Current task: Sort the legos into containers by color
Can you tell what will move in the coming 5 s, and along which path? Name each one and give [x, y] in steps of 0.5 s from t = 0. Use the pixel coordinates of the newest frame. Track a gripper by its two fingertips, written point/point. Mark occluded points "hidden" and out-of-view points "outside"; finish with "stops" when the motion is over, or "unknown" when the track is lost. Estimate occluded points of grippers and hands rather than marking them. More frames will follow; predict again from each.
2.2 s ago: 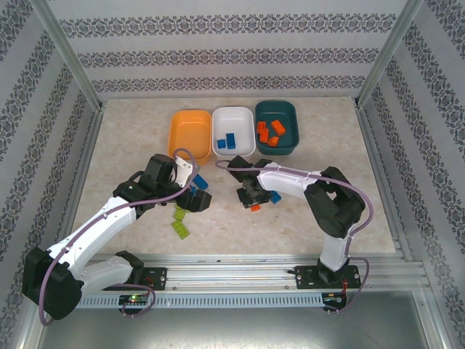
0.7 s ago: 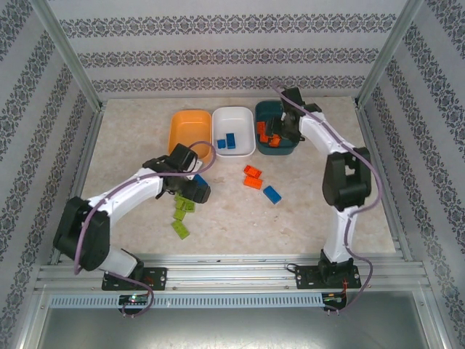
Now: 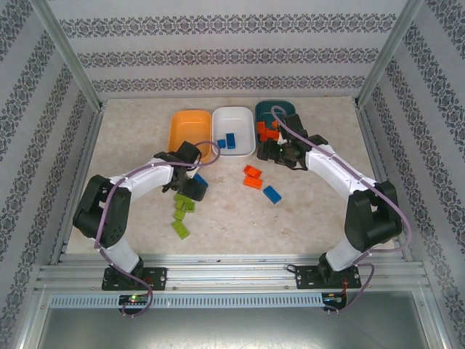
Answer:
robot's left gripper: [177, 186]/[198, 195] [176, 183]/[196, 190] [178, 182]/[194, 188] [170, 184]/[190, 192] [174, 190]/[191, 196] [175, 187]/[190, 191] [180, 169]/[196, 172] [206, 146]/[221, 148] [217, 134]/[234, 137] [212, 136]/[232, 139] [187, 151]/[212, 155]
robot's right gripper: [262, 154]/[279, 158] [260, 157]/[276, 161] [261, 162]/[277, 167] [262, 165]/[279, 170] [262, 167]/[278, 172] [265, 184]/[283, 187] [267, 200]/[285, 199] [267, 201]/[282, 199] [268, 201]/[282, 199] [272, 200]/[279, 199] [269, 201]/[276, 200]

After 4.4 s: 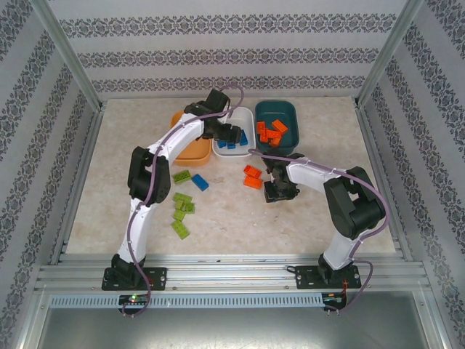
blue lego brick: hidden hidden [260, 153] [249, 129] hidden hidden hidden [230, 125] stops
robot's left gripper: [216, 136]/[235, 139] [199, 140]/[222, 144] [168, 171]/[193, 175] [165, 179]/[189, 184] [166, 178]/[190, 183] [167, 179]/[191, 185] stops
robot's right gripper: [271, 200]/[281, 199] [271, 201]/[278, 200] [265, 186]/[272, 185] [247, 140]/[253, 140] [236, 124]/[242, 124] [233, 128]/[240, 128] [233, 131]/[244, 132] [234, 132]/[248, 133] [242, 170]/[265, 170] [240, 179]/[263, 180] [243, 181]/[264, 182]

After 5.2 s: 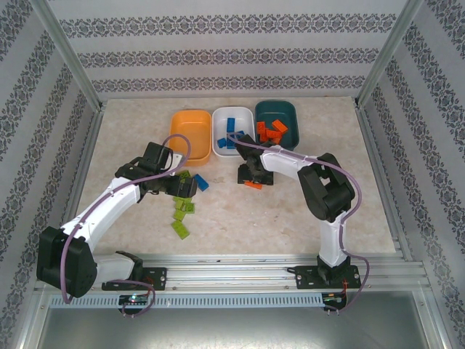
orange lego brick: [273, 135] [273, 135] [273, 135] [273, 135] [272, 135] [270, 143] hidden [270, 144] hidden hidden hidden
orange lego brick: [254, 183] [256, 178] [259, 173] [276, 128] stops
robot's right gripper: [246, 180]/[264, 182] [248, 180]/[263, 182] [250, 167]/[266, 169] [269, 120]/[284, 124] [270, 130]/[286, 135] [270, 125]/[288, 132] [243, 177]/[264, 178] [239, 179]/[260, 180] [243, 173]/[264, 175] [242, 172]/[263, 174] [282, 150]/[299, 161]

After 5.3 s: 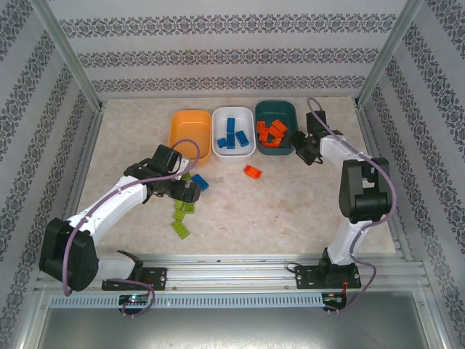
orange lego brick: [270, 144] [273, 155] [276, 165] [279, 173] [282, 172] [284, 172] [286, 172] [286, 172] hidden hidden hidden
orange lego brick: [276, 132] [279, 140] [282, 148] [285, 154] hidden hidden hidden hidden hidden [288, 152] [288, 152]
orange lego brick: [252, 172] [252, 172] [252, 172] [252, 172] [253, 172] [253, 173] [254, 173] hidden hidden [292, 157] [292, 157]
teal container: [277, 127] [278, 136] [279, 145] [280, 152] [282, 151] stops
robot's left gripper: [172, 186]/[195, 194] [171, 187]/[195, 195] [172, 187]/[195, 195] [172, 187]/[195, 195] [171, 187]/[195, 195] [171, 187]/[195, 195] [171, 187]/[195, 195] [171, 187]/[195, 195] [162, 179]/[187, 187] [135, 170]/[164, 174] [133, 168]/[163, 172]
robot's right gripper: [288, 145]/[301, 157] [287, 152]/[291, 156] [297, 168]/[302, 173] [276, 157]/[291, 161] [238, 177]/[252, 174] [243, 174]/[258, 168] [250, 174]/[256, 172] [267, 155]/[275, 155] [245, 163]/[262, 160] [199, 187]/[215, 181] [197, 186]/[208, 180]

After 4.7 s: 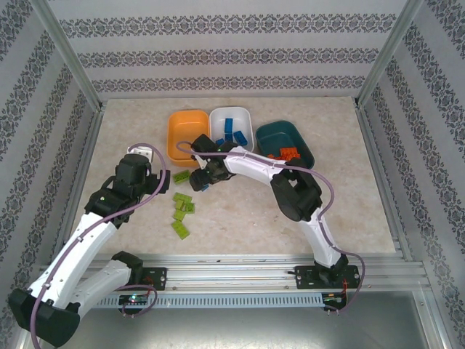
blue lego brick: [200, 182] hidden hidden hidden hidden [235, 152] stops
robot's left gripper: [132, 169]/[162, 172] [133, 168]/[163, 172] [152, 180]/[179, 182] [161, 191]/[186, 189] [168, 186]/[192, 183] [174, 179]/[193, 176] [176, 179]/[190, 177] [170, 166]/[185, 163] [178, 136]/[194, 134] [188, 132]/[202, 131] [178, 140]/[199, 139]
robot's right gripper: [197, 186]/[213, 179] [200, 185]/[207, 181] [216, 169]/[222, 167] [237, 144]/[246, 144] [237, 153]/[252, 153] [227, 169]/[242, 167] [228, 181]/[243, 178] [235, 181]/[251, 180] [251, 177]/[266, 179] [242, 191]/[259, 190] [207, 215]/[223, 208]

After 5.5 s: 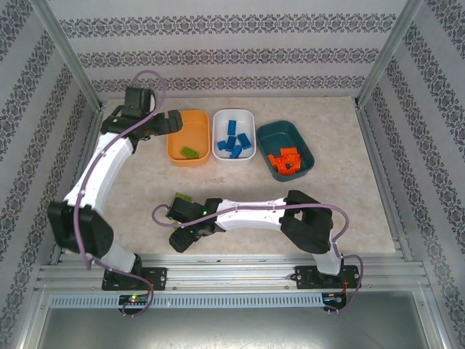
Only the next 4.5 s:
green lego brick: [180, 229] hidden hidden hidden [215, 145] [202, 146] [196, 145] [198, 142] stops
robot's left gripper: [149, 126]/[176, 121] [127, 148]/[154, 141] [127, 160]/[154, 153] [141, 171]/[165, 165] [146, 171]/[169, 166] [149, 172]/[173, 169] [154, 174]/[178, 174] [162, 182]/[185, 185] [172, 194]/[191, 199] [171, 197]/[188, 203]
robot's right gripper: [178, 242]/[193, 229] [179, 236]/[188, 227] [192, 232]/[198, 227] [209, 188]/[217, 185] [213, 132]/[220, 131] [191, 129]/[198, 129] [189, 135]/[203, 136] [222, 164]/[238, 164] [236, 188]/[252, 188] [232, 189]/[248, 188]

